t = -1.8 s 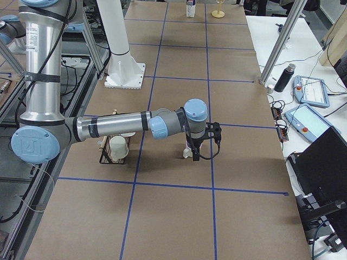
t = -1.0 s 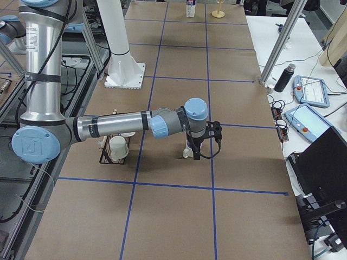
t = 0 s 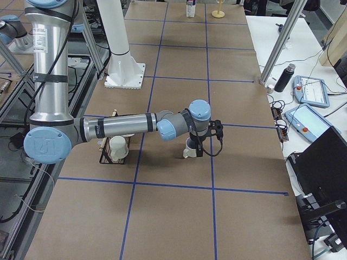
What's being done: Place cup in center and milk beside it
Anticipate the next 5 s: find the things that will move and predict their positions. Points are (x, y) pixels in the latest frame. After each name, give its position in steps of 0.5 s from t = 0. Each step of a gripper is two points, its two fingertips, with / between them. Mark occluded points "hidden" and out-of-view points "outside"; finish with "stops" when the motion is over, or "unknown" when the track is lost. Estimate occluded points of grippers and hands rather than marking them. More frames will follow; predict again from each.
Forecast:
white cup: (190, 148) (190, 148) (192, 144) (194, 139) (198, 127) (209, 74) stops
robot's right gripper: (196, 138)/(198, 154) (197, 138)/(198, 153) (197, 143)/(198, 156) (198, 148)/(198, 149) (202, 108)/(202, 109) (209, 76)/(209, 77) (210, 73)/(210, 73) (214, 69)/(213, 73) (215, 69)/(213, 79) (213, 72)/(210, 82) (212, 72)/(209, 82)

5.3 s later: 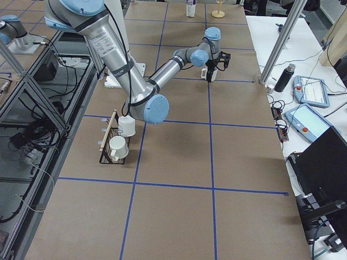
blue and white milk carton: (191, 7) (199, 14) (206, 22) (205, 38) (205, 50) (205, 61) stops
robot's left gripper: outside outside (209, 13)/(209, 15) (208, 31)/(208, 34) (208, 45)/(208, 48) (209, 44)/(210, 49) (208, 22)/(209, 27) (207, 2)/(204, 8) outside/(203, 2) outside/(205, 0) outside
robot's right gripper: (212, 71)/(209, 82) (211, 71)/(208, 82) (206, 83)/(203, 95) (196, 112)/(196, 125) (191, 123)/(192, 137) (192, 123)/(192, 137) (192, 124)/(193, 138) (197, 129)/(198, 143) (201, 138)/(204, 154) stops

